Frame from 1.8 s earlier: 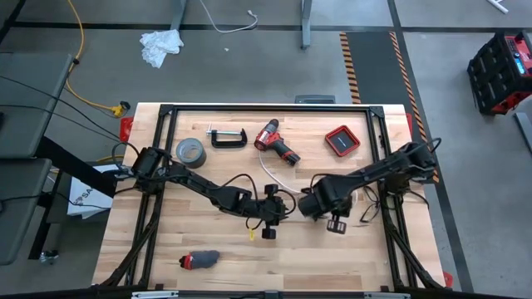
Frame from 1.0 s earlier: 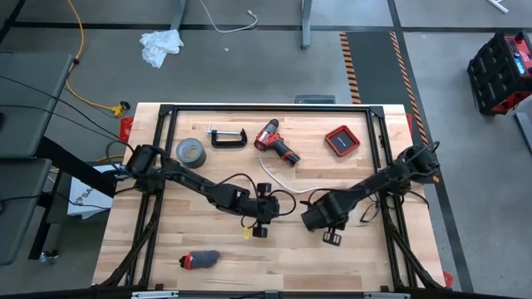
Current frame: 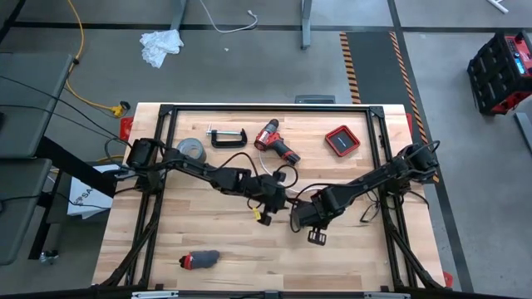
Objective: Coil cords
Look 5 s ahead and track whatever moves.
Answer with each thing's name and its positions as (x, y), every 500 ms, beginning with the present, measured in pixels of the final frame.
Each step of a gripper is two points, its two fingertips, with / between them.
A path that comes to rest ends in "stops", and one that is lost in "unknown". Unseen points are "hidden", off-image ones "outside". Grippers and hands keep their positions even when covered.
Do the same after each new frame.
robot's left gripper: (290, 202)/(288, 208) (285, 214)/(282, 220) (285, 211)/(283, 217) (285, 212)/(284, 218) (287, 213)/(286, 219) (286, 212)/(285, 218) (284, 212)/(284, 218) (284, 214)/(283, 220) (284, 214)/(284, 219) (284, 215)/(284, 216) (279, 216)/(279, 216)
robot's right gripper: (317, 224)/(317, 224) (313, 216)/(313, 216) (310, 214)/(310, 214) (310, 214)/(310, 214) (309, 214)/(309, 214) (308, 215)/(308, 215) (307, 215)/(307, 215) (307, 216)/(307, 216) (307, 216)/(307, 216) (307, 216)/(307, 216) (299, 215)/(299, 214)

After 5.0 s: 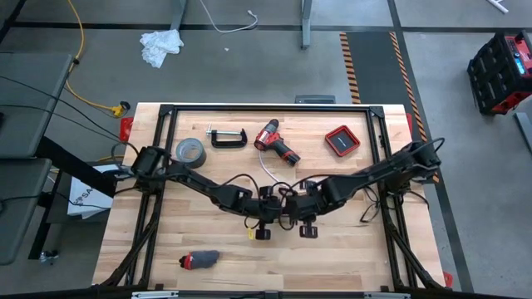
white cord: (285, 187) (284, 188) (263, 169) (238, 159) (230, 158) (224, 151) (222, 154) (226, 156) (239, 152) (241, 161) (240, 159)
black spool: (285, 205) (269, 185) (235, 153) (211, 143) (201, 143) (187, 134) (185, 129) (191, 127) (199, 129) (195, 125) (189, 119)
robot's left gripper: (279, 216)/(279, 216) (266, 204)/(266, 204) (227, 152)/(227, 152) (187, 151)/(187, 151) (192, 152)/(192, 152) (177, 150)/(177, 150) (170, 153)/(170, 153) (180, 139)/(180, 139) (189, 142)/(189, 142) (187, 139)/(187, 139) (179, 134)/(179, 134)
robot's right gripper: (299, 215)/(299, 214) (304, 190)/(306, 183) (275, 176)/(276, 168) (260, 153)/(258, 145) (241, 170)/(238, 159) (244, 167)/(241, 155) (245, 169)/(242, 158) (245, 165)/(241, 154) (241, 152)/(239, 141) (241, 160)/(239, 150) (241, 162)/(239, 152)

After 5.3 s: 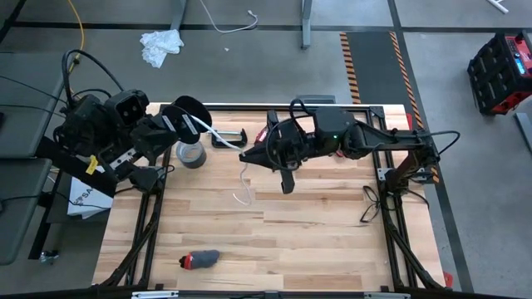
white cord: (240, 158) (246, 156) (253, 151) (252, 153) (253, 154) (246, 153) (226, 142) (227, 133) (232, 134) (235, 138) (233, 146)
black spool: (189, 119) (226, 119) (247, 125) (246, 130) (243, 137) (240, 152) (229, 168) (214, 153) (206, 127) (201, 104) (204, 94)
robot's left gripper: (179, 133)/(179, 133) (219, 133)/(219, 133) (235, 124)/(235, 124) (229, 138)/(229, 138) (231, 139)/(231, 139) (224, 159)/(224, 159) (215, 188)/(215, 188) (199, 144)/(199, 144) (200, 124)/(200, 124) (198, 114)/(198, 114) (200, 104)/(200, 104)
robot's right gripper: (240, 161)/(240, 160) (234, 157)/(234, 156) (230, 157)/(230, 157) (227, 148)/(227, 148) (219, 148)/(219, 148) (219, 133)/(219, 133) (219, 114)/(219, 114) (232, 111)/(232, 111) (235, 113)/(235, 113) (231, 132)/(231, 132) (228, 139)/(228, 132)

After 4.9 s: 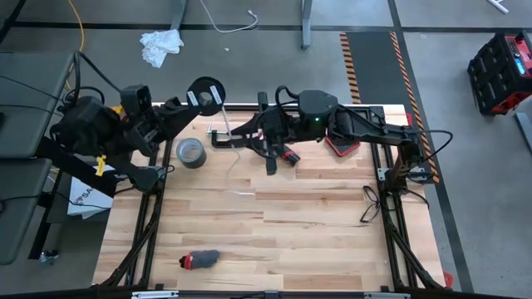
white cord: (233, 150) (234, 130) (221, 135) (221, 135) (222, 135) (222, 135) (225, 138) (227, 141) (231, 144) (238, 143) (231, 140)
black spool: (206, 96) (197, 88) (183, 80) (183, 80) (183, 80) (184, 81) (196, 89) (209, 97) (224, 108) (239, 126) (228, 135)
robot's left gripper: (201, 106)/(201, 106) (193, 99)/(193, 99) (179, 92)/(179, 92) (182, 93)/(182, 93) (179, 92)/(179, 92) (179, 92)/(179, 92) (182, 94)/(182, 94) (190, 98)/(190, 98) (220, 119)/(220, 119) (232, 134)/(232, 134) (219, 147)/(219, 147)
robot's right gripper: (228, 140)/(228, 134) (229, 140)/(228, 133) (230, 139)/(230, 132) (226, 142)/(226, 135) (228, 142)/(228, 135) (228, 140)/(228, 134) (228, 138)/(228, 132) (225, 138)/(225, 138) (218, 144)/(218, 144) (217, 135)/(217, 135) (219, 114)/(219, 113)

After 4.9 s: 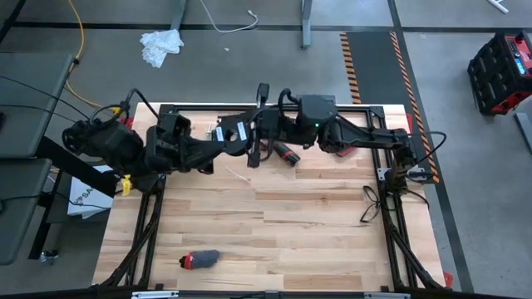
white cord: (232, 144) (229, 125) (235, 124) (241, 123) (248, 122) (255, 140) (254, 154) (246, 162) (244, 169) stops
black spool: (232, 135) (214, 136) (216, 135) (218, 133) (219, 131) (220, 137) (229, 158) (228, 165) (222, 165) (218, 163) (218, 163)
robot's left gripper: (224, 147)/(224, 147) (208, 145)/(208, 145) (202, 133)/(202, 133) (208, 139)/(208, 139) (216, 142)/(216, 142) (221, 147)/(221, 147) (227, 165)/(227, 165) (220, 174)/(220, 174) (217, 172)/(217, 172) stops
robot's right gripper: (218, 118)/(218, 118) (226, 101)/(226, 101) (236, 99)/(236, 99) (242, 102)/(242, 102) (248, 103)/(248, 103) (250, 98)/(250, 98) (251, 113)/(251, 113) (251, 167)/(250, 158) (233, 165)/(233, 155) (234, 170)/(233, 161) (229, 163)/(229, 154)

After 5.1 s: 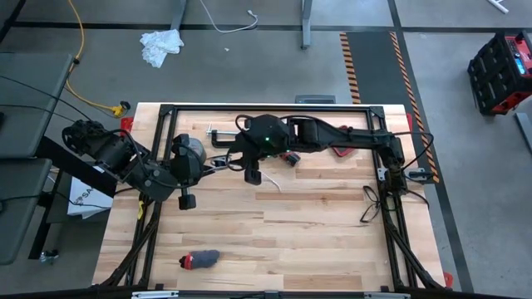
white cord: (242, 169) (242, 169) (238, 169) (234, 169) (235, 170) (234, 176) (233, 165) (238, 165) (234, 157) (230, 149) (232, 146)
black spool: (218, 163) (219, 162) (217, 164) (216, 166) (215, 165) (213, 163) (211, 158) (210, 157) (208, 155) (205, 152) (205, 151)
robot's left gripper: (214, 169)/(214, 169) (214, 168)/(214, 168) (211, 171)/(211, 171) (213, 173)/(213, 173) (213, 172)/(213, 172) (209, 169)/(209, 169) (207, 166)/(207, 166) (208, 165)/(208, 165) (208, 164)/(208, 164) (203, 162)/(203, 162) (199, 157)/(199, 157)
robot's right gripper: (229, 164)/(229, 155) (232, 158)/(232, 158) (238, 152)/(238, 152) (234, 155)/(234, 155) (235, 152)/(235, 152) (242, 163)/(242, 162) (231, 168)/(232, 157) (227, 164)/(230, 154) (229, 157)/(229, 156) (244, 144)/(244, 144) (250, 144)/(250, 144)

